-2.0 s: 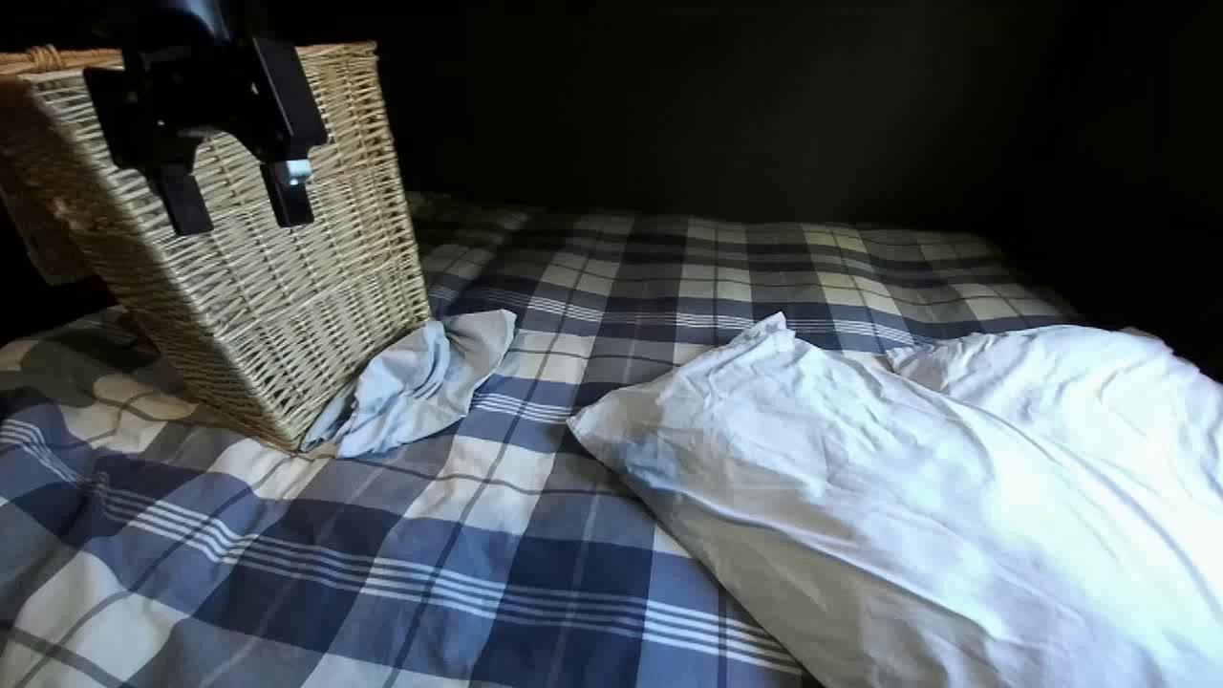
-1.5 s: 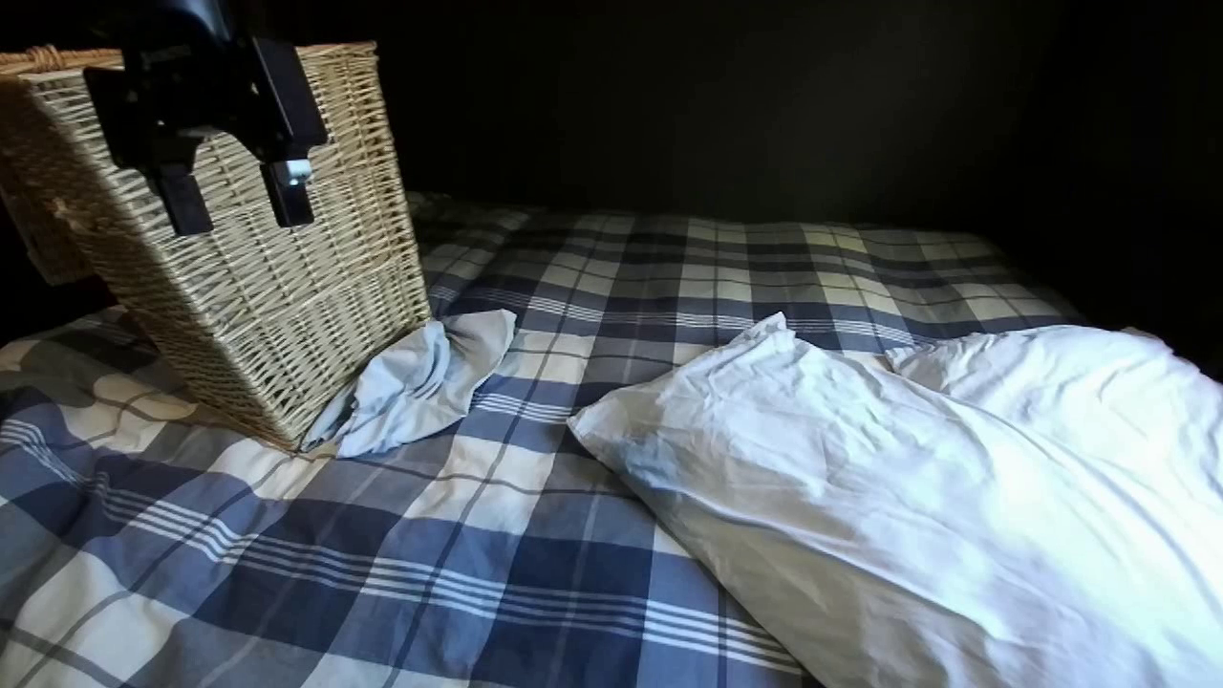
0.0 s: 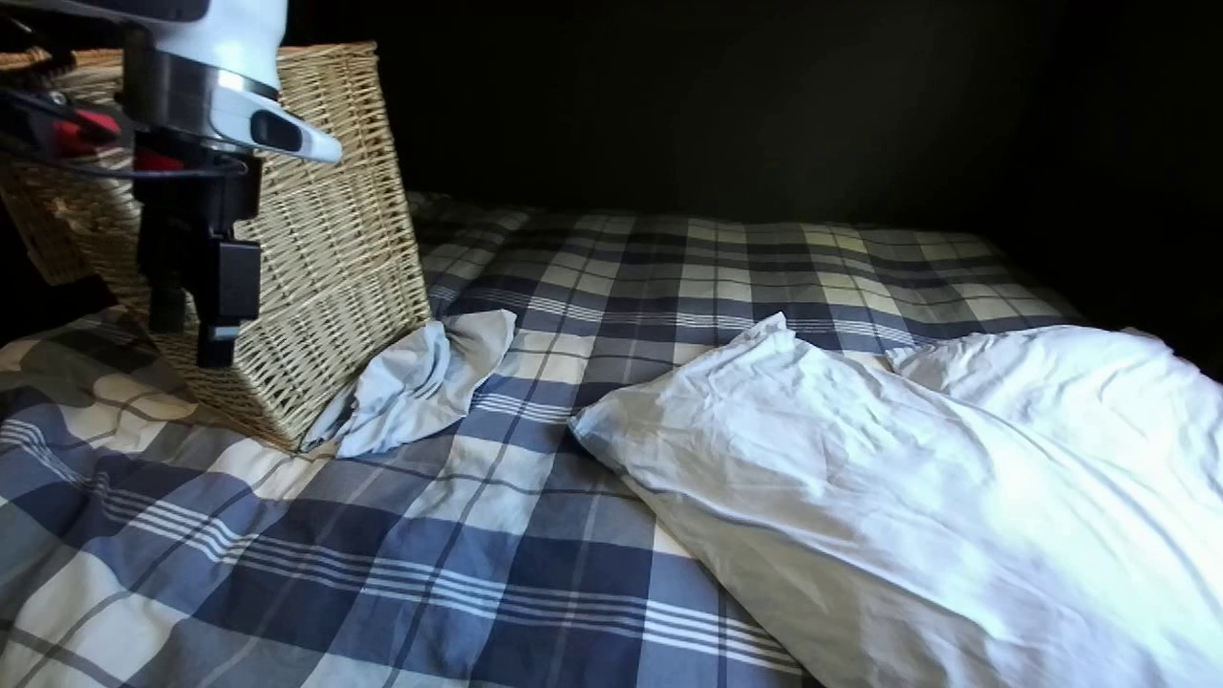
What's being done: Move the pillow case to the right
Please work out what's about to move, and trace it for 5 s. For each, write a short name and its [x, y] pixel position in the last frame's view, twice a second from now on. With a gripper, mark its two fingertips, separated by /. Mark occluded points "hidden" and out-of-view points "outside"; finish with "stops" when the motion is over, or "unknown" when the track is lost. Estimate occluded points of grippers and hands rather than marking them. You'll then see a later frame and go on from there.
gripper: [219, 367]/[173, 336] [230, 377]/[188, 343] [246, 364]/[205, 328] [317, 360]/[284, 320] [370, 363]/[346, 320] [398, 367]/[377, 325] [399, 364]/[377, 321] [455, 375]/[447, 332] [446, 392]/[457, 352] [416, 402]/[439, 370] [407, 388]/[435, 358]

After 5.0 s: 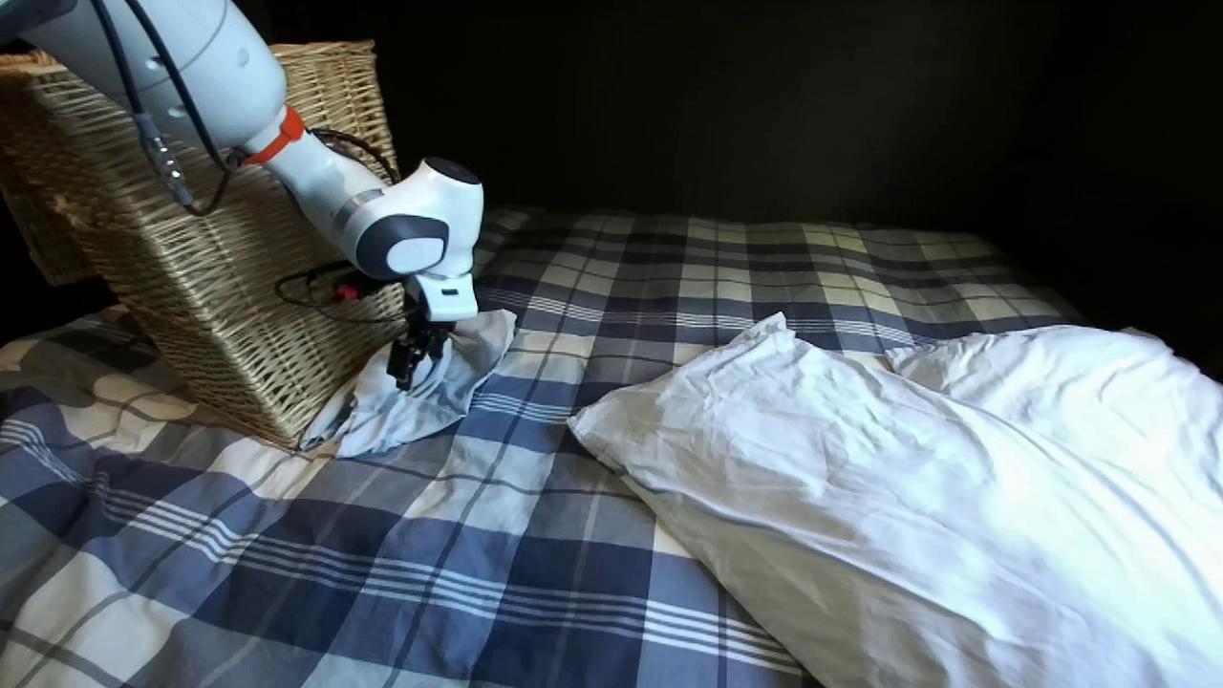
light grey pillow case: [415, 384] [415, 384] [415, 384] [415, 388] [415, 392] [430, 396] [492, 402] [542, 406] [553, 409] stops
gripper: [407, 388]/[435, 358] [417, 380]/[448, 351] [409, 361]/[434, 343] [417, 348]/[424, 344] [431, 360]/[433, 358] [505, 373]/[506, 371] [584, 355]/[585, 352] [644, 361]/[643, 357] [644, 337]/[629, 305] [623, 343]/[578, 291] [595, 375]/[541, 329]

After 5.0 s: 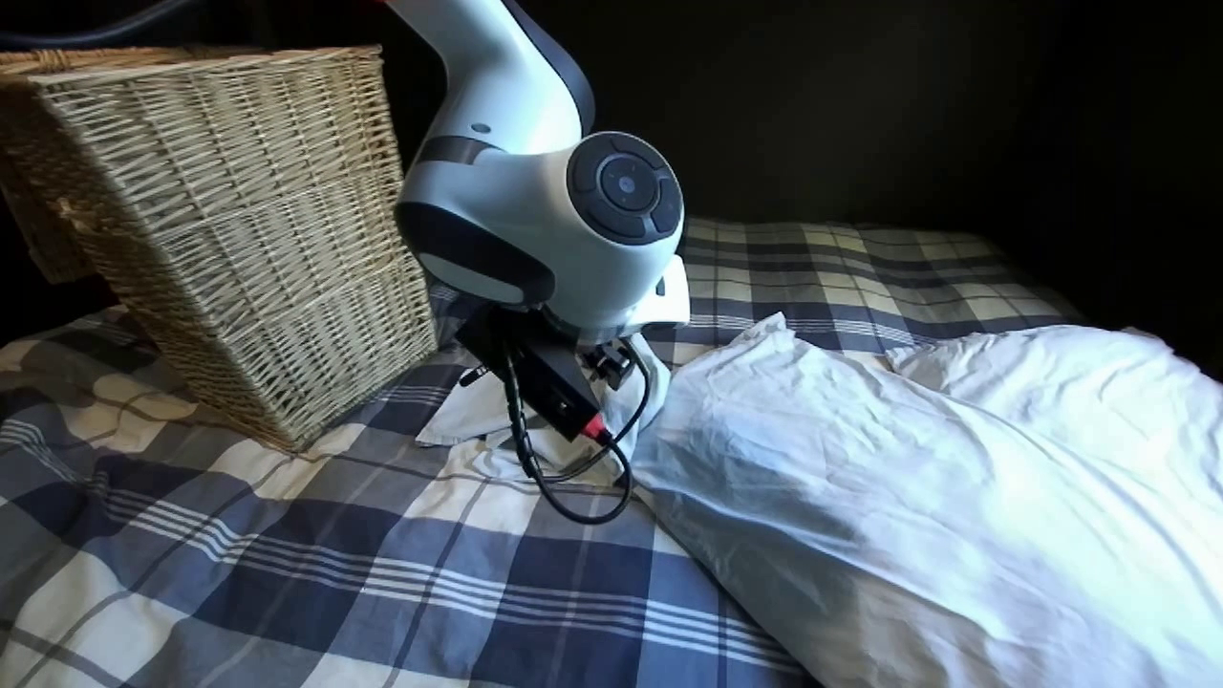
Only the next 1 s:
gripper: [595, 375]/[541, 329] [603, 373]/[547, 329] [610, 309]/[543, 284]

